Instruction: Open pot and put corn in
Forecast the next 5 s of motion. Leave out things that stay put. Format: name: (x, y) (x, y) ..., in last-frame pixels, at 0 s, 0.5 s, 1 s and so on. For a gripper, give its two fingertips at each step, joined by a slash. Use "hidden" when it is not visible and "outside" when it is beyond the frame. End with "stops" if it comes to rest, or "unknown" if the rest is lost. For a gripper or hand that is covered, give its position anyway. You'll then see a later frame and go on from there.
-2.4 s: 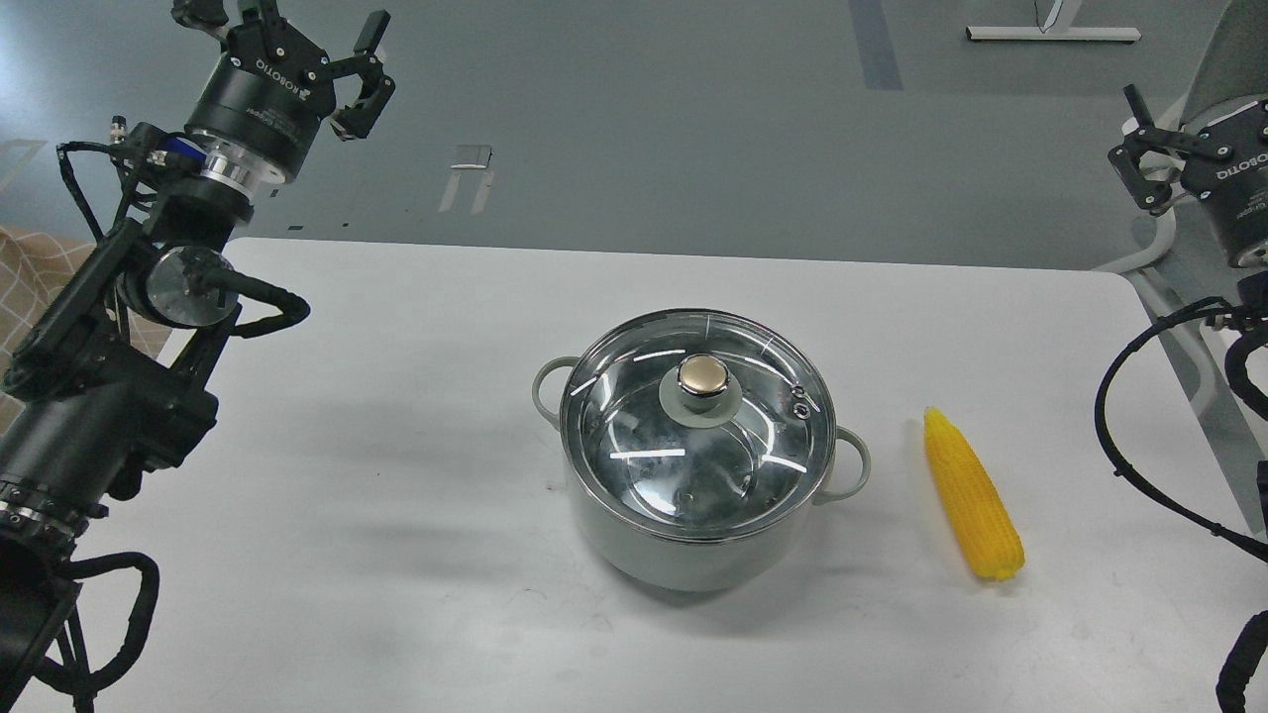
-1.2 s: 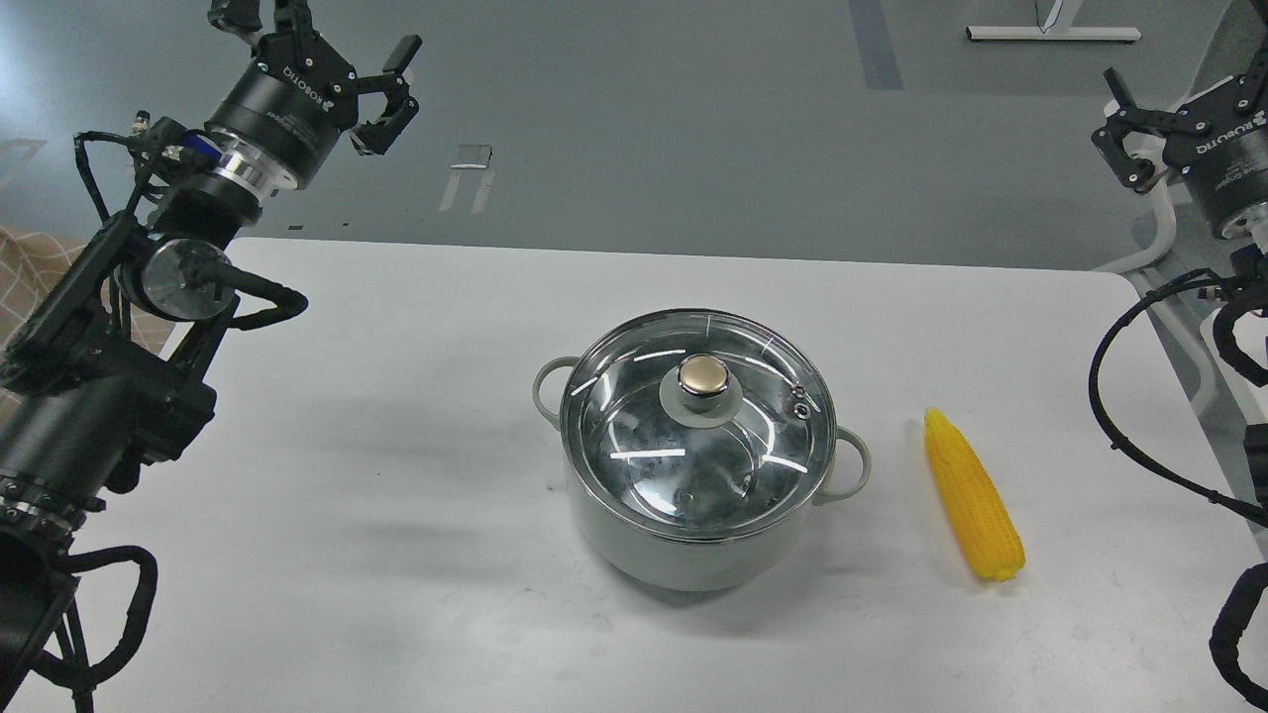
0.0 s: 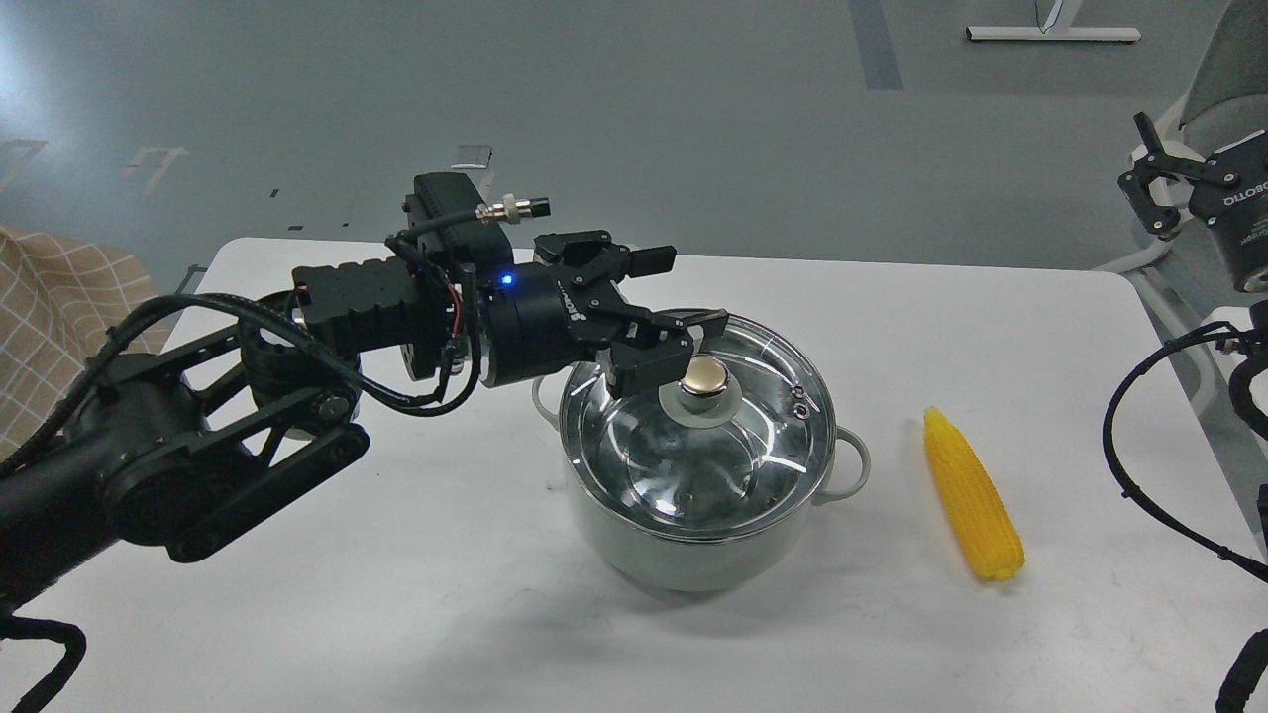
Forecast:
glass pot lid with gold knob: (697, 422) (697, 422) (697, 422) (703, 421) (681, 361) (517, 275) (338, 339) (288, 408) (282, 444) (288, 458) (287, 461)
robot's left gripper: (726, 312)/(677, 256) (735, 381)/(692, 322) (741, 394)/(703, 342) (730, 391)/(706, 360) (732, 361)/(708, 328) (521, 209)/(491, 187) (331, 291)/(300, 279) (309, 377)/(279, 369) (292, 407)/(261, 400) (306, 430)/(256, 421) (277, 336)/(220, 332)
robot's right gripper: outside/(1154, 108) outside/(1158, 113) outside/(1154, 114) outside/(1157, 116) outside/(1155, 119) outside/(1156, 121) outside/(1148, 126) outside/(1148, 129) outside/(1148, 134) outside/(1145, 140) (1262, 97)/(1137, 163)

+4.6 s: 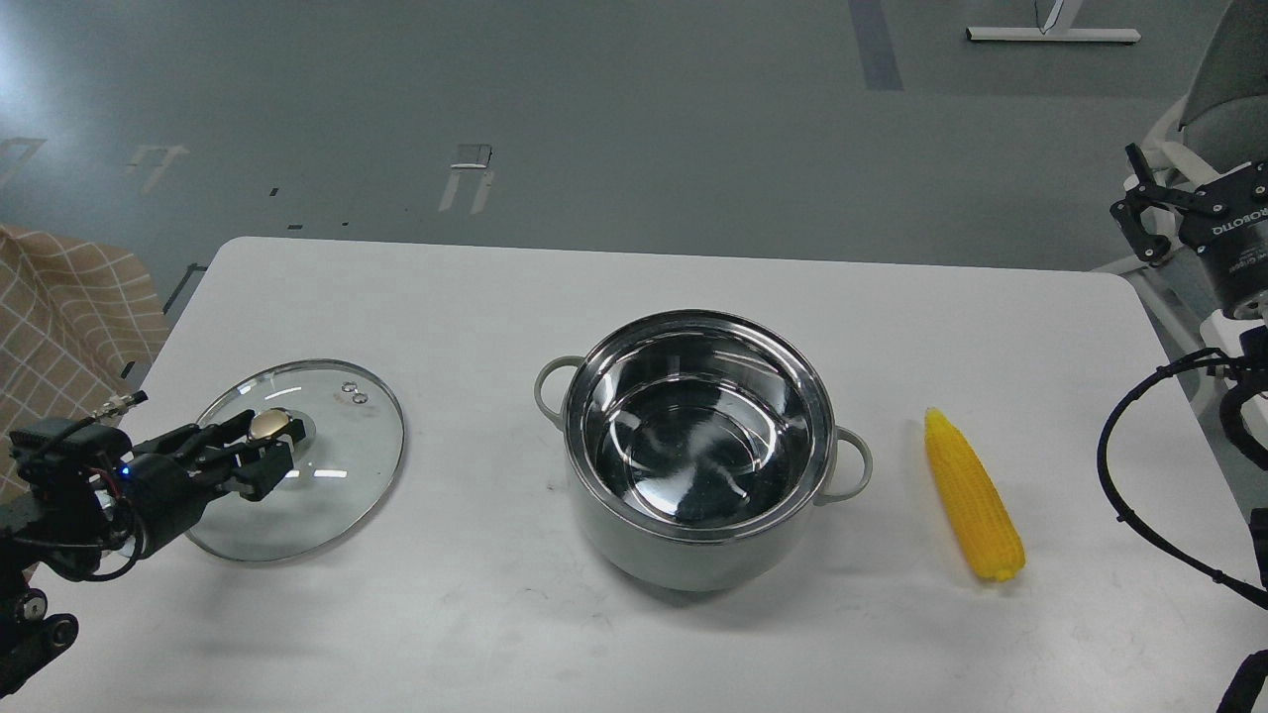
yellow corn cob: (973, 497) (973, 497) (973, 497) (974, 497) (976, 497) (978, 497) (922, 392) (832, 222) (673, 363) (708, 399) (711, 404)
robot's left gripper: (304, 422)/(247, 413) (239, 214)/(187, 223) outside outside outside outside outside outside stops
robot's right gripper: outside/(1145, 140) outside/(1170, 177) (1180, 130)/(1174, 212) (1047, 301)/(1122, 323) (947, 431)/(1025, 433) (943, 485)/(989, 484) (971, 451)/(971, 451) (854, 206)/(854, 206) (666, 364)/(666, 364) (695, 406)/(716, 393) (679, 419)/(740, 383)

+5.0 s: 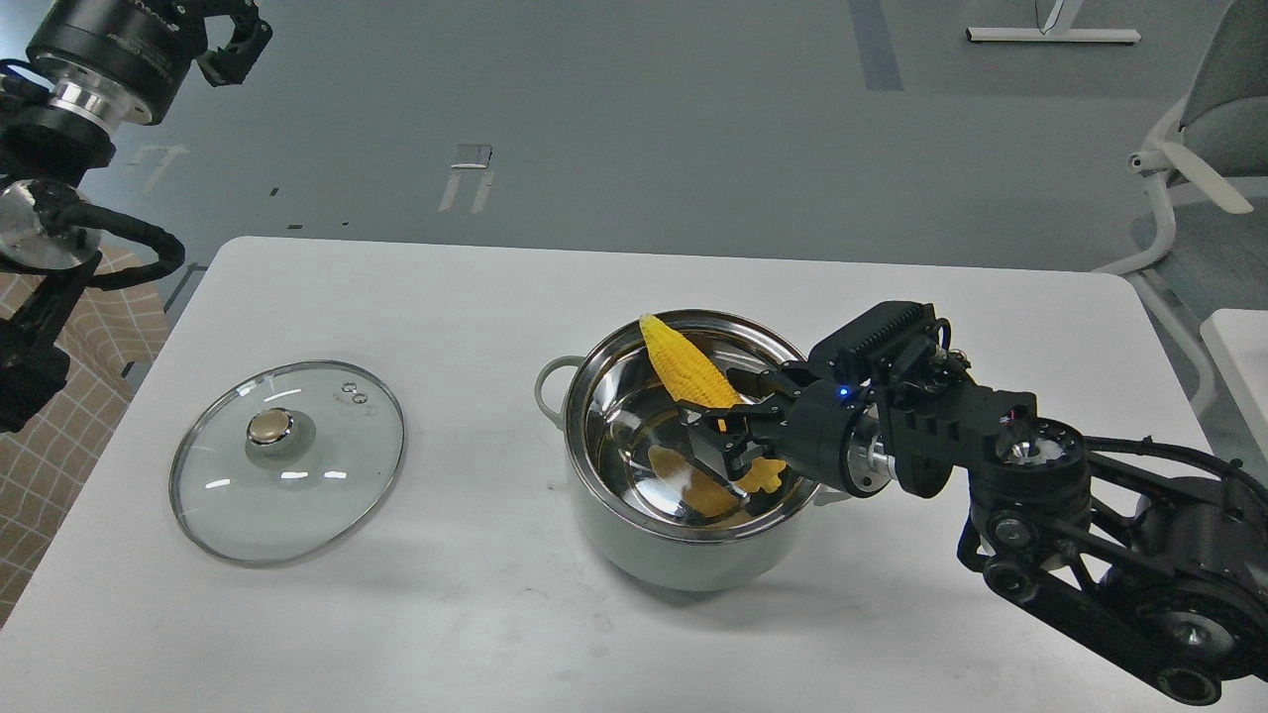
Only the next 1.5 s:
yellow corn cob: (711, 404) (706, 444) stops
robot's right gripper: (679, 419)/(740, 382) (676, 347)/(750, 313) outside outside

